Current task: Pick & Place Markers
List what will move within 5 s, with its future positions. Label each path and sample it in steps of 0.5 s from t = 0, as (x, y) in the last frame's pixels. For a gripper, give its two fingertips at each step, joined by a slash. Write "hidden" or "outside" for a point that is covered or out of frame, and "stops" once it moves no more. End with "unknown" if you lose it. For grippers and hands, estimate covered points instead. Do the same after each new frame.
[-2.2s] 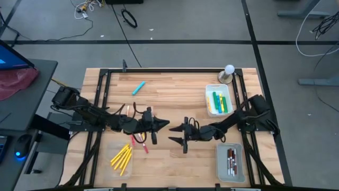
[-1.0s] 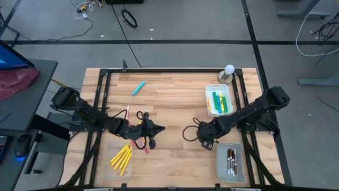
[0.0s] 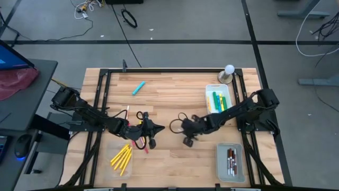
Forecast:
gray and white pen: hidden hidden (184, 132) (188, 137) (196, 145) hidden hidden hidden hidden (218, 161) (218, 161)
robot's left gripper: (165, 127)/(165, 128) (165, 127)/(165, 128) (164, 127)/(164, 128) (164, 127)/(164, 128) (164, 127)/(164, 128) (164, 127)/(164, 128) (164, 125)/(165, 126) (164, 125)/(165, 126) (164, 125)/(165, 126) (163, 127)/(164, 127) (137, 117)/(138, 117)
robot's right gripper: (184, 134)/(184, 133) (177, 133)/(178, 130) (182, 136)/(183, 131) (187, 132)/(187, 131) (198, 143)/(198, 142) (234, 150)/(233, 149) (227, 161)/(225, 160) (228, 161)/(224, 157) (208, 149)/(208, 143) (179, 134)/(181, 130) (178, 129)/(180, 125)

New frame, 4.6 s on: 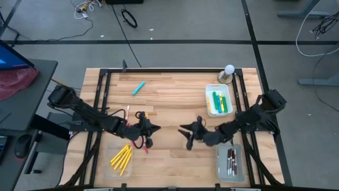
orange and white marker: (127, 116) (127, 116) (127, 116) (126, 115) (138, 114) (156, 117) hidden hidden hidden hidden hidden
robot's left gripper: (161, 127)/(161, 128) (131, 116)/(132, 117) (123, 115)/(130, 117) (125, 113)/(127, 113) (138, 112)/(139, 113) (158, 116)/(158, 117) (172, 122)/(173, 124) (173, 124)/(173, 126) (170, 125)/(172, 132) (161, 123)/(163, 131) (162, 123)/(164, 131)
robot's right gripper: (178, 130)/(180, 127) (178, 129)/(180, 125) (178, 129)/(180, 125) (178, 129)/(180, 125) (178, 129)/(180, 125) (173, 133)/(175, 126) (159, 138)/(161, 130) (160, 134)/(161, 132) (166, 135)/(166, 134) (213, 141)/(213, 140) (235, 136)/(235, 135)

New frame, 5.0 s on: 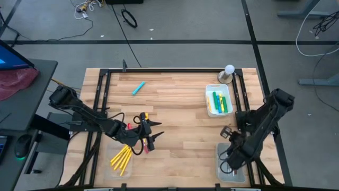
thin yellow pen: (142, 132) (142, 132) (142, 132) (142, 132) (142, 132) (142, 132) (142, 132) (143, 132) (143, 130) (146, 127) (148, 128)
thick yellow highlighter: (146, 123) (146, 123) (146, 123) (146, 123) (146, 123) (146, 123) (146, 123) (147, 122) (151, 121) (155, 121) (161, 120)
pink and white marker: (143, 143) (143, 143) (143, 143) (143, 143) (143, 143) (143, 143) (143, 143) (143, 143) (140, 144) (135, 145) (134, 145)
robot's left gripper: (162, 123)/(164, 131) (162, 121)/(165, 129) (162, 121)/(165, 129) (162, 121)/(165, 129) (162, 121)/(165, 129) (155, 119)/(159, 126) (137, 122)/(142, 126) (138, 123)/(144, 126) (139, 123)/(143, 125) (143, 119)/(145, 120) (153, 116)/(154, 117)
robot's right gripper: (235, 136)/(235, 135) (228, 148)/(227, 148) (228, 153)/(227, 153) (231, 148)/(228, 147) (221, 152)/(219, 150) (191, 135)/(193, 131) (167, 125)/(170, 119) (167, 130)/(170, 122) stops

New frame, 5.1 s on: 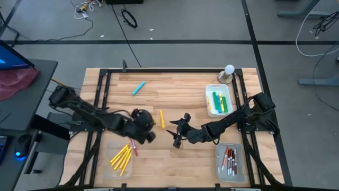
thin yellow pen: (149, 128) (129, 158) (129, 165) stops
thick yellow highlighter: (162, 119) (167, 118) (174, 117) (181, 116) (184, 114) hidden hidden hidden hidden (215, 101) (215, 100)
robot's left gripper: (154, 121)/(155, 122) (133, 150)/(134, 152) (127, 150)/(127, 150) (126, 148)/(128, 150) (133, 147)/(135, 151) (140, 129)/(143, 133) stops
robot's right gripper: (166, 130)/(170, 122) (166, 130)/(169, 122) (166, 130)/(169, 122) (169, 122)/(173, 116) (179, 114)/(185, 108) (191, 111)/(197, 107) (191, 111)/(194, 110) (189, 104)/(190, 103) (215, 91)/(216, 91) (211, 96)/(213, 96) (211, 94)/(213, 94)

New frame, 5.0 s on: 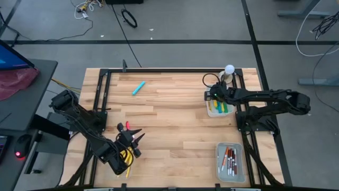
bright pink pen: (130, 133) (130, 133) (130, 133) (130, 133) (130, 133) (130, 133) (130, 133) (130, 131) (130, 129) (131, 122) hidden
robot's left gripper: (142, 129)/(145, 134) (142, 129)/(145, 134) (142, 130)/(145, 134) (142, 130)/(144, 134) (132, 123)/(135, 126) (126, 121)/(132, 126) (126, 120)/(132, 124) (126, 126)/(131, 128) (130, 123)/(132, 124) (132, 114)/(133, 115) (132, 141)/(133, 142)
robot's right gripper: (211, 94)/(213, 94) (211, 95)/(213, 95) (210, 96)/(215, 95) (192, 92)/(195, 89) (177, 126)/(178, 123) stops

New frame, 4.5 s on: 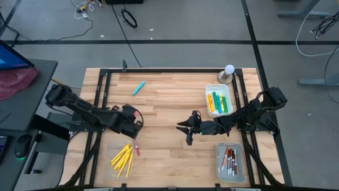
bright pink pen: (131, 122) hidden hidden (119, 164) stops
robot's left gripper: (132, 114)/(133, 115) (132, 141)/(133, 142) (124, 161)/(126, 162) (121, 159)/(123, 160) (119, 157)/(123, 161) (128, 147)/(132, 153) (132, 130)/(138, 135) (129, 133)/(135, 136) (129, 135)/(134, 136) (132, 132)/(136, 133) (138, 126)/(141, 128)

